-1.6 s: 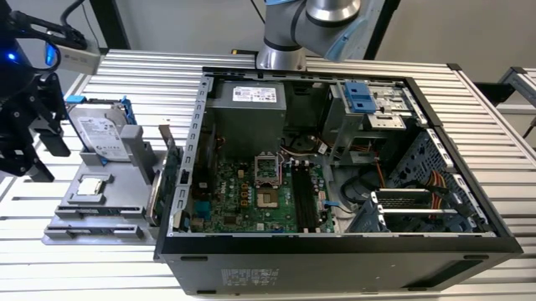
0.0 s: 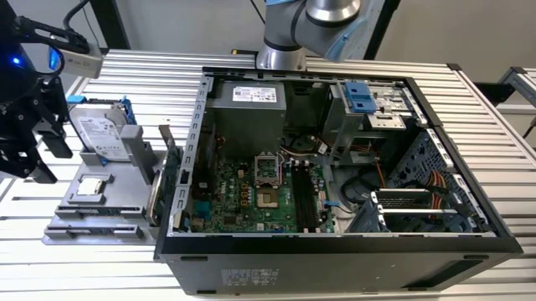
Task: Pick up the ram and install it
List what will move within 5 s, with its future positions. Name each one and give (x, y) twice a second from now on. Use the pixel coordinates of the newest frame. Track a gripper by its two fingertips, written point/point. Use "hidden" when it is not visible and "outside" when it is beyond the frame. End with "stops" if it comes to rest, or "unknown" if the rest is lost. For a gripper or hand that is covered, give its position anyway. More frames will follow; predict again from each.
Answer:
gripper: (69, 138)/(35, 190) (70, 140)/(37, 192) (71, 141)/(38, 193) (72, 143)/(40, 195) (73, 144)/(41, 196) (74, 145)/(43, 197) (75, 147)/(44, 198) (76, 148)/(46, 199) (78, 149)/(47, 200) (80, 150)/(50, 201) (81, 152)/(52, 203)

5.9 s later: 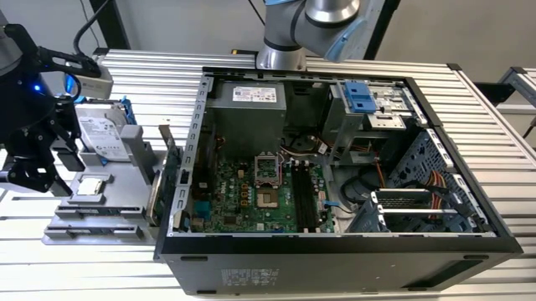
gripper: (80, 152)/(53, 203) (81, 153)/(53, 204) (81, 154)/(54, 205) (82, 155)/(55, 206) (82, 156)/(56, 207) (83, 157)/(57, 208) (84, 158)/(58, 209) (85, 159)/(59, 209) stops

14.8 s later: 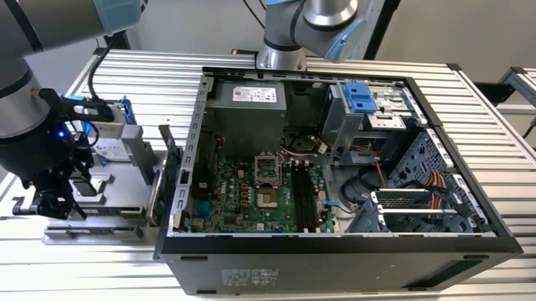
gripper: (92, 180)/(70, 229) (92, 182)/(70, 231) (92, 185)/(71, 235) (92, 188)/(71, 237) (92, 189)/(71, 239) (93, 190)/(72, 240) (93, 190)/(72, 240) (93, 191)/(73, 241) stops

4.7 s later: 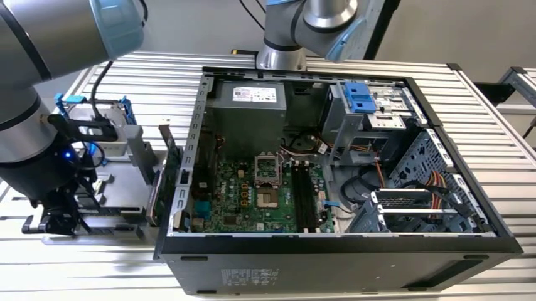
gripper: (95, 194)/(75, 243) (95, 195)/(76, 244) (96, 196)/(76, 245) (96, 199)/(77, 248) (97, 203)/(78, 252) stops

